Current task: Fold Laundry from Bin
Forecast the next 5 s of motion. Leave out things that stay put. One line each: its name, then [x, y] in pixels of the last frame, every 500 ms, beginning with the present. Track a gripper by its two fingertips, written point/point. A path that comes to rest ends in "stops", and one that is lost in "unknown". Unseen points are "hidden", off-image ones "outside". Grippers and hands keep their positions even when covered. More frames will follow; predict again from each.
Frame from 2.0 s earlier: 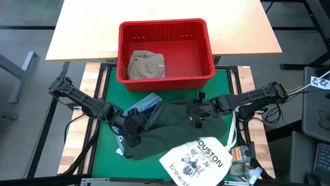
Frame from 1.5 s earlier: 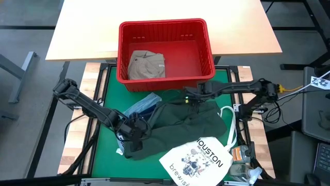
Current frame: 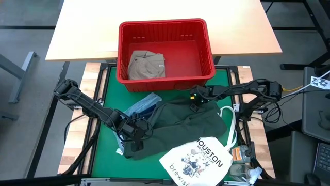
dark green garment: [173, 127] [173, 128] [174, 130] [173, 131] [173, 134] stops
robot's left gripper: [146, 135]/[146, 135] [141, 131]/[141, 131] [137, 131]/[137, 131] [136, 144]/[136, 144] [136, 151]/[136, 151] [136, 150]/[136, 152] [132, 155]/[133, 160] [134, 153]/[134, 156] [136, 146]/[138, 151] [145, 132]/[147, 136] [142, 128]/[145, 132]
robot's right gripper: [194, 101]/[195, 100] [195, 96]/[195, 96] [205, 104]/[205, 103] [209, 121]/[209, 121] [210, 128]/[210, 128] [210, 130]/[210, 127] [212, 131]/[212, 125] stops

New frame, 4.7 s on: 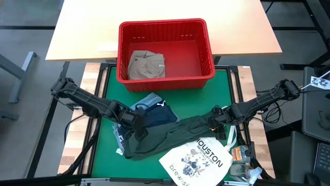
robot's left gripper: [143, 127]/[146, 131] [142, 129]/[145, 133] [142, 128]/[145, 131] [135, 133]/[135, 133] [119, 143]/[119, 143] [118, 141]/[121, 143] [118, 139]/[122, 143] [113, 134]/[118, 139] [118, 135]/[122, 139] [118, 134]/[123, 139] [122, 130]/[126, 135]
robot's right gripper: [212, 130]/[212, 125] [212, 130]/[212, 125] [212, 130]/[212, 125] [212, 130]/[212, 125] [212, 130]/[212, 125] [212, 130]/[212, 125] [213, 130]/[212, 125] [216, 127]/[216, 122] [217, 127]/[217, 121] [221, 126]/[222, 121] [210, 115]/[211, 109]

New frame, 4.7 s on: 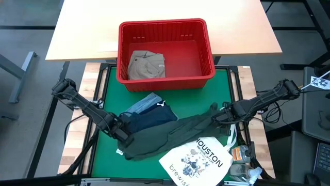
robot's left gripper: [119, 133]/[124, 137] [127, 130]/[131, 134] [140, 133]/[143, 138] [136, 126]/[139, 131] [131, 126]/[134, 131] [125, 125]/[129, 130] [119, 133]/[123, 138] [114, 137]/[117, 142] [121, 142]/[125, 147] [133, 142]/[135, 147] [136, 136]/[139, 141]
robot's right gripper: [221, 124]/[222, 119] [206, 112]/[208, 107] [211, 119]/[213, 114] [214, 118]/[216, 114] [214, 118]/[216, 114] [214, 118]/[216, 114] [214, 119]/[216, 114] [217, 117]/[219, 112] [213, 116]/[215, 110] [209, 117]/[211, 112] [202, 122]/[203, 116]

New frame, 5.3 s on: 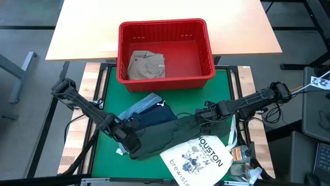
dark green garment: [175, 133] [175, 133] [175, 133] [176, 133] [176, 134] [177, 134] [180, 133] [183, 132] [189, 129] [196, 128] [200, 128]
robot's left gripper: [136, 136]/[140, 142] [136, 131]/[140, 136] [137, 127]/[140, 132] [134, 130]/[138, 135] [133, 140]/[136, 144] [136, 143]/[136, 143] [145, 145]/[145, 145] [159, 138]/[159, 138] [180, 125]/[180, 125] [196, 120]/[196, 120] [210, 118]/[210, 118]
robot's right gripper: [201, 122]/[202, 117] [200, 122]/[202, 117] [200, 122]/[202, 117] [200, 122]/[201, 117] [199, 122]/[200, 117] [197, 123]/[198, 117] [197, 123]/[198, 117] [199, 121]/[200, 115] [202, 118]/[203, 112] [203, 117]/[204, 111] [205, 115]/[205, 109]

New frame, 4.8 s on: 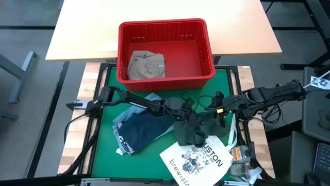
robot's left gripper: [206, 120]/[206, 120] [213, 117]/[213, 117] [218, 112]/[218, 112] [216, 110]/[217, 111] [216, 110]/[217, 113] [218, 110]/[219, 113] [219, 110]/[219, 112] [213, 109]/[212, 112] [195, 112]/[195, 115] [186, 118]/[185, 121] [183, 118]/[183, 122]
robot's right gripper: [204, 116]/[205, 110] [205, 115]/[205, 109] [205, 115]/[205, 110] [206, 116]/[207, 110] [207, 117]/[207, 111] [214, 125]/[213, 119] [220, 119]/[221, 114] [219, 119]/[221, 114] [222, 115]/[224, 111] [218, 120]/[221, 116] [217, 119]/[220, 115]

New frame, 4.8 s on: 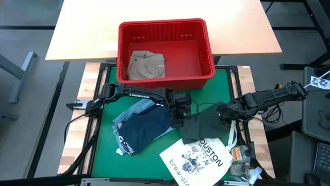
robot's left gripper: [184, 118]/[184, 122] [183, 117]/[183, 121] [183, 117]/[183, 121] [183, 117]/[183, 121] [181, 114]/[181, 119] [179, 114]/[179, 118] [183, 112]/[183, 116] [182, 115]/[182, 119] [178, 113]/[178, 117] [185, 115]/[185, 119] [185, 127]/[185, 132]
robot's right gripper: [219, 123]/[222, 119] [214, 117]/[216, 114] [214, 117]/[214, 116] [213, 119]/[215, 115] [219, 116]/[219, 115] [230, 110]/[230, 110] [229, 111]/[231, 109] [229, 113]/[233, 109] [228, 110]/[231, 106] [216, 109]/[220, 105] [220, 128]/[223, 125]

